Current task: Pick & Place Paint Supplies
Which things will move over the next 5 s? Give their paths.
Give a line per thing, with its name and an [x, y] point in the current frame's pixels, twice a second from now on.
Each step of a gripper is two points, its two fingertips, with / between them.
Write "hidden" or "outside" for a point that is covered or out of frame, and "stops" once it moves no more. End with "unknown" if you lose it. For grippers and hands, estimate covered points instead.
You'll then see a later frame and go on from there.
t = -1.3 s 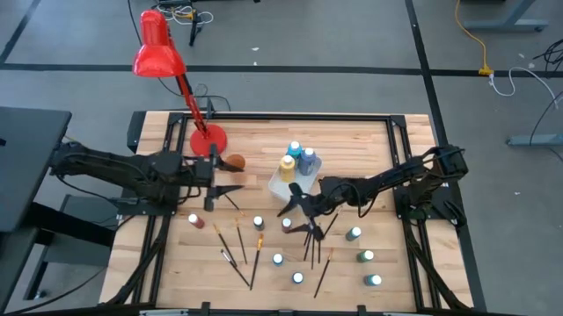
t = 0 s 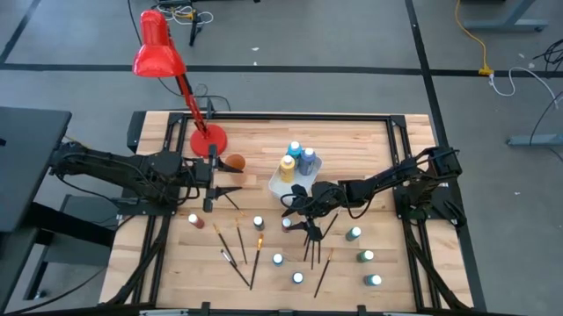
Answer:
small maroon paint bottle: [287, 225] [294, 207] [301, 188] [308, 170] [312, 167] [315, 165] stops
robot's left gripper: [243, 172]/[243, 188] [243, 172]/[243, 188] [243, 172]/[243, 188] [243, 173]/[243, 188] [243, 172]/[243, 188] [243, 172]/[243, 187] [243, 172]/[243, 188] [243, 172]/[243, 188] [243, 172]/[243, 188] [243, 173]/[242, 188] [243, 185]/[239, 200]
robot's right gripper: [286, 229]/[282, 217] [285, 230]/[281, 218] [281, 220]/[279, 213] [300, 173]/[303, 166] [314, 167]/[318, 162] [316, 160]/[320, 155] [317, 158]/[321, 152] [316, 157]/[321, 152] [314, 158]/[319, 153] [309, 155]/[317, 147] [302, 182]/[303, 170]

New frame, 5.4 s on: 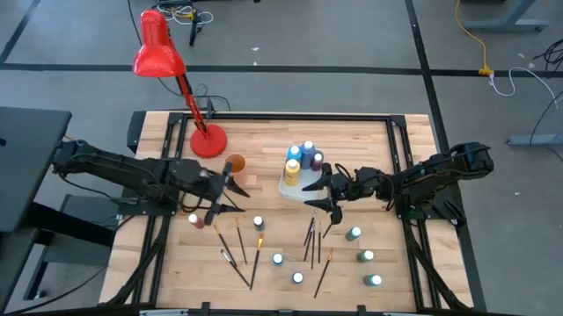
small teal paint bottle: [353, 234] [353, 234] [353, 234] [354, 234] [353, 233] [345, 231] [320, 226] [294, 220] [285, 226] [281, 233] [281, 233]
robot's left gripper: [251, 197]/[246, 211] [259, 204]/[254, 217] [261, 203]/[256, 216] [262, 202]/[257, 216] [265, 200]/[260, 214] stops
robot's right gripper: [304, 202]/[302, 190] [323, 234]/[314, 224] [348, 248]/[335, 243] [358, 247]/[346, 242] [354, 244]/[343, 238] [352, 243]/[341, 237] [341, 238]/[336, 235] [305, 168]/[305, 167] [300, 177]/[300, 174] [289, 213]/[287, 202] [287, 235]/[283, 222]

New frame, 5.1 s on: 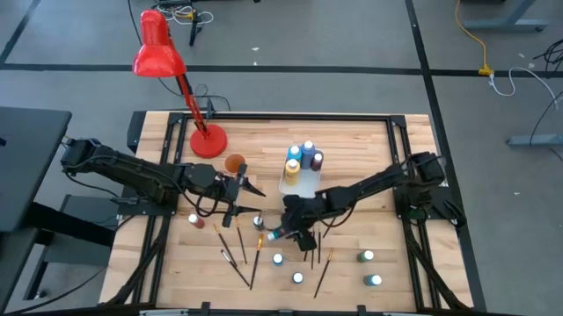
small teal paint bottle: [281, 233] [282, 232] [287, 219] [292, 209] [297, 198] [303, 188] [303, 187] [297, 183] [289, 177] [288, 183] [286, 183]
robot's left gripper: [266, 196]/[262, 211] [266, 196]/[262, 211] [266, 196]/[262, 210] [267, 186]/[265, 201] [281, 175]/[282, 191] [297, 179]/[296, 194] [297, 180]/[297, 190] [297, 180]/[297, 189] [289, 171]/[290, 179] [288, 176]/[290, 183] [284, 178]/[287, 184]
robot's right gripper: [287, 238]/[283, 226] [289, 236]/[286, 227] [290, 229]/[287, 220] [304, 199]/[305, 190] [301, 193]/[302, 183] [300, 192]/[301, 183] [300, 192]/[301, 183] [300, 196]/[301, 183] [304, 193]/[307, 177] stops

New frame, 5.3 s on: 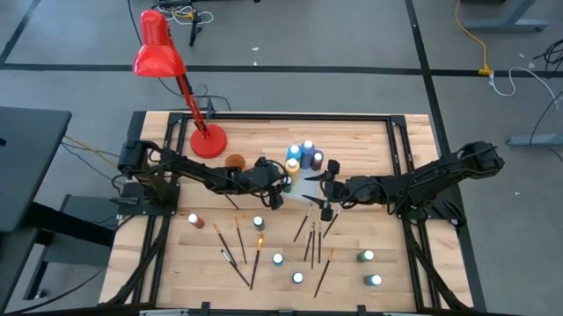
small navy paint bottle: [297, 278] [297, 278] [297, 278] [297, 278] [297, 278] [299, 280] [291, 270] [301, 228] [311, 186] [315, 171] [314, 172]
small bright blue paint bottle: [278, 260] [278, 260] [278, 260] [278, 260] [278, 260] [278, 260] [278, 260] [272, 251] [267, 243] stops
robot's left gripper: [286, 178]/[289, 185] [285, 177]/[288, 185] [280, 166]/[283, 175] [279, 166]/[281, 175] [279, 168]/[282, 175] [279, 173]/[283, 181] [279, 173]/[282, 181] [272, 164]/[274, 174] stops
robot's right gripper: [302, 195]/[305, 179] [303, 212]/[301, 196] [309, 235]/[300, 220] [311, 279]/[296, 269] [304, 284]/[292, 274] [302, 285]/[295, 278] [292, 273]/[287, 267] [299, 210]/[298, 202] [310, 177]/[313, 170] [314, 168]/[318, 162] [313, 170]/[316, 165]

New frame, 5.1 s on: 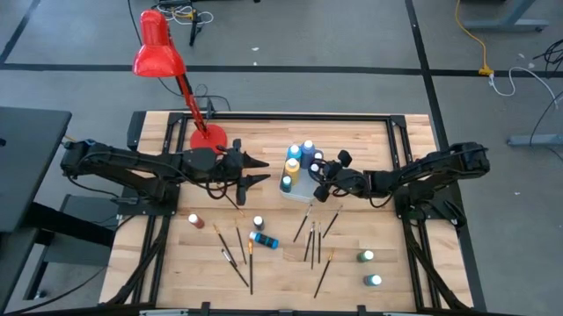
robot's left gripper: [269, 165]/[270, 175] [267, 167]/[269, 177] [266, 173]/[267, 183] [263, 210]/[261, 220] [264, 213]/[264, 223] [261, 214]/[261, 223] [261, 216]/[261, 226] [262, 214]/[262, 226] stops
robot's right gripper: [313, 170]/[316, 165] [312, 170]/[317, 161] [304, 181]/[308, 170] [304, 192]/[305, 180] [304, 194]/[305, 183] [304, 194]/[305, 183] [304, 194]/[305, 183] [304, 194]/[305, 183] [304, 194]/[305, 183] [304, 195]/[305, 184] [303, 199]/[304, 187]

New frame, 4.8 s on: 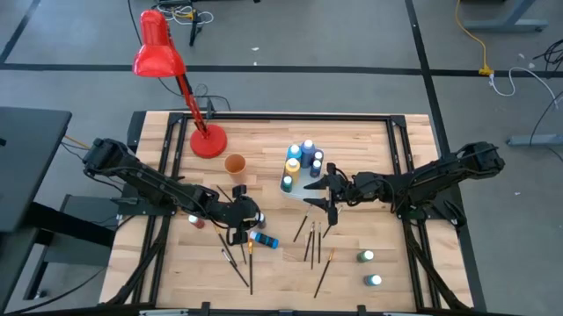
small gray paint bottle: [259, 221] [260, 221] [261, 220] [268, 217] [280, 212] [281, 209] [285, 205] [296, 198] [307, 191] [306, 183] [302, 174]
robot's left gripper: [260, 212]/[260, 221] [261, 212]/[261, 224] [263, 215]/[263, 224] [269, 210]/[269, 218] [280, 204]/[279, 212] [280, 201]/[280, 210] [280, 201]/[279, 209] [279, 189]/[280, 200] [276, 181]/[279, 193] stops
robot's right gripper: [303, 199]/[304, 188] [303, 199]/[303, 188] [303, 199]/[303, 188] [304, 203]/[304, 192] [290, 216]/[289, 203] [276, 216]/[276, 199] [276, 209]/[276, 201] [280, 213]/[280, 205] [302, 197]/[303, 188] [309, 176]/[313, 169] [298, 171]/[304, 165]

